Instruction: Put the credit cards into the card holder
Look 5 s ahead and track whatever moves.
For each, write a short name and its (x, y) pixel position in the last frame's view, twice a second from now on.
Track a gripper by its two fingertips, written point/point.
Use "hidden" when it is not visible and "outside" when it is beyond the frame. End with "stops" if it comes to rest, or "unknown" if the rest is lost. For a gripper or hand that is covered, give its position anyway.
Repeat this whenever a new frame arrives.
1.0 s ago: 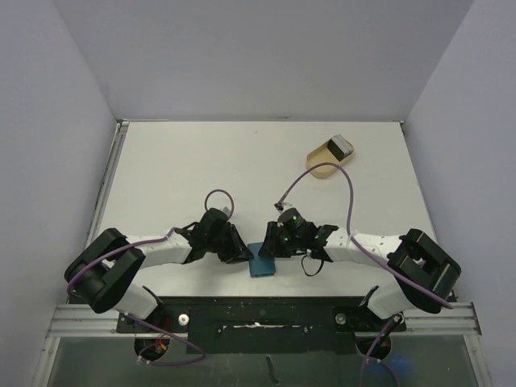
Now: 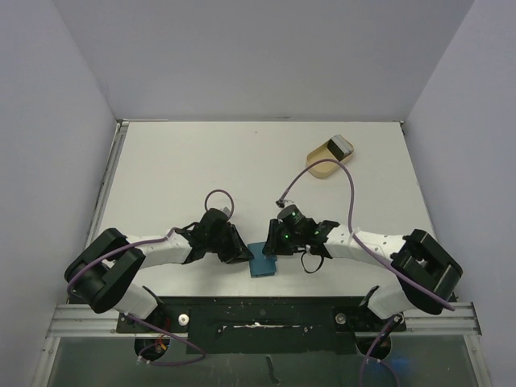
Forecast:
robot's left gripper: (250, 258)/(252, 256) (250, 258)/(252, 256) (250, 258)/(252, 257) (250, 258)/(252, 257) (250, 258)/(252, 257) (250, 258)/(252, 257) (250, 258)/(252, 257) (250, 258)/(252, 257) (250, 258)/(252, 257) (250, 258)/(252, 257) (238, 244)/(243, 240)

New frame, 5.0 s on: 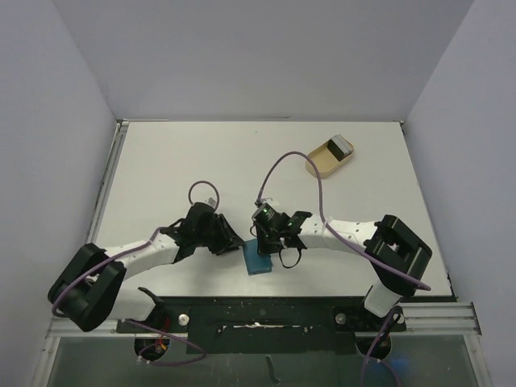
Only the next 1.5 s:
blue card holder: (257, 256) (268, 239) stops
robot's left gripper: (240, 246)/(244, 243) (210, 213)/(225, 205) (192, 190)/(210, 185) (197, 191)/(214, 189)
robot's right gripper: (260, 252)/(261, 252) (270, 232)/(274, 231) (273, 201)/(301, 199) (294, 198)/(321, 203)

